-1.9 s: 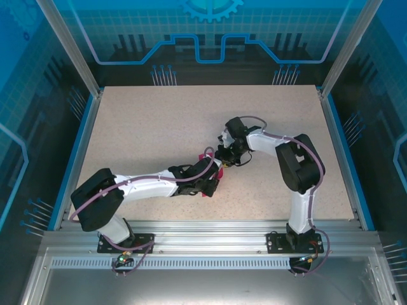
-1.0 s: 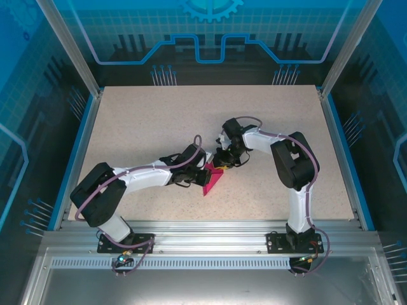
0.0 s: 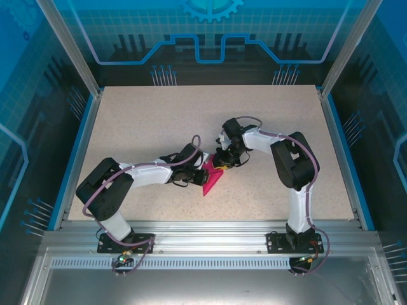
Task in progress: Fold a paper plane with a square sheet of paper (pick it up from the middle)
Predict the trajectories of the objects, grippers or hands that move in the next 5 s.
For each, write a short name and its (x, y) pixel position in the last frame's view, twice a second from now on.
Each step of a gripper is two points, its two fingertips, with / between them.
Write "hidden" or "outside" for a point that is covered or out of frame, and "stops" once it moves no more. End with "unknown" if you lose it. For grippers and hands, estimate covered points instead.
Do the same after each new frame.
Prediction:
robot's right gripper: (215, 168)/(218, 168) (214, 168)/(218, 168) (214, 168)/(218, 169) (214, 168)/(218, 168) (214, 168)/(218, 168) (217, 162)/(221, 163) (212, 174)/(213, 174) (212, 177)/(214, 178) (212, 179)/(214, 180) (216, 173)/(218, 174) (217, 173)/(219, 174)

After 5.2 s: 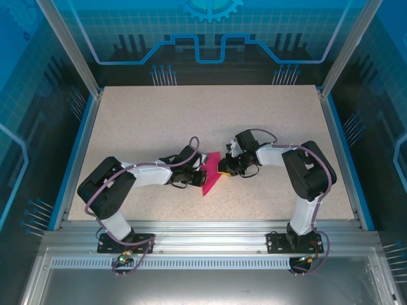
robot's right gripper: (218, 171)/(220, 172) (220, 171)/(222, 172) (220, 170)/(221, 171) (213, 179)/(214, 179) (212, 182)/(213, 182) (209, 183)/(210, 183) (209, 185)/(210, 185) (207, 188)/(208, 189) (205, 189)/(206, 190) (204, 190)/(205, 191) (202, 193)/(203, 193)

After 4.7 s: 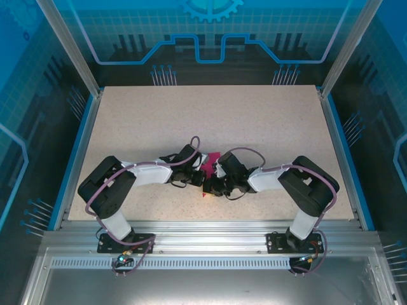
robot's left gripper: (203, 180)/(203, 180) (202, 180)/(203, 180) (202, 180)/(203, 180) (201, 174)/(207, 176) (202, 167)/(206, 168) (205, 177)/(206, 178) (204, 178)/(205, 178) (204, 178)/(205, 178) (203, 178)/(204, 179) (198, 177)/(204, 178) (203, 185)/(211, 188)
robot's right gripper: (202, 191)/(204, 191) (201, 193)/(203, 193) (200, 195)/(202, 195) (211, 182)/(214, 184) (221, 177)/(226, 180) (216, 174)/(221, 177) (214, 173)/(219, 176) (212, 171)/(218, 174) (212, 173)/(216, 175) (212, 172)/(214, 173) (211, 173)/(213, 173)

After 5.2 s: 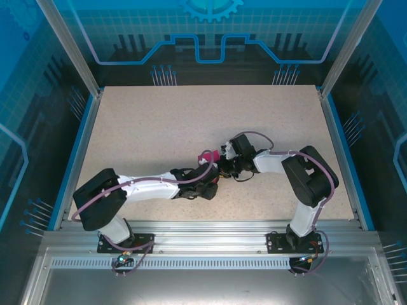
robot's left gripper: (204, 186)/(213, 189) (202, 187)/(209, 190) (205, 187)/(207, 188) (203, 188)/(207, 189) (200, 184)/(209, 187) (198, 185)/(205, 187) (197, 185)/(205, 188) (198, 184)/(202, 186) stops
robot's right gripper: (211, 173)/(213, 173) (211, 173)/(213, 174) (211, 173)/(213, 174) (210, 171)/(212, 172) (209, 170)/(211, 171) (208, 170)/(210, 170) (208, 169)/(210, 169) (208, 168)/(210, 169) (209, 169)/(210, 170) (207, 168)/(210, 169) (205, 160)/(213, 163)

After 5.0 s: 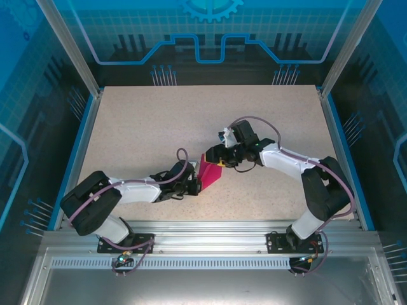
robot's left gripper: (200, 186)/(200, 186) (201, 184)/(201, 184) (200, 185)/(201, 185) (199, 186)/(202, 185) (199, 187)/(199, 187) (199, 187)/(199, 187) (199, 187)/(199, 187) (199, 187)/(201, 187) (200, 187)/(200, 187) (196, 188)/(199, 187) (194, 179)/(198, 178)
robot's right gripper: (205, 160)/(213, 163) (205, 170)/(208, 171) (201, 170)/(203, 171) stops

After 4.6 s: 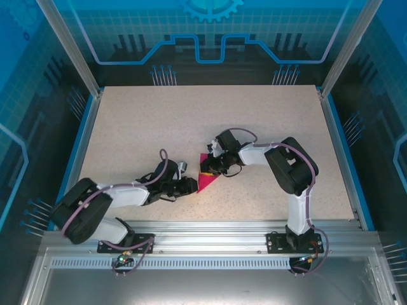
robot's left gripper: (193, 188)/(198, 187) (196, 180)/(199, 179) (203, 181)/(205, 180) (201, 185)/(204, 184) (197, 190)/(199, 189) (202, 180)/(205, 178) (200, 189)/(202, 187) (198, 191)/(201, 190) (195, 196)/(199, 196) (195, 187)/(199, 186) (203, 184)/(206, 183)

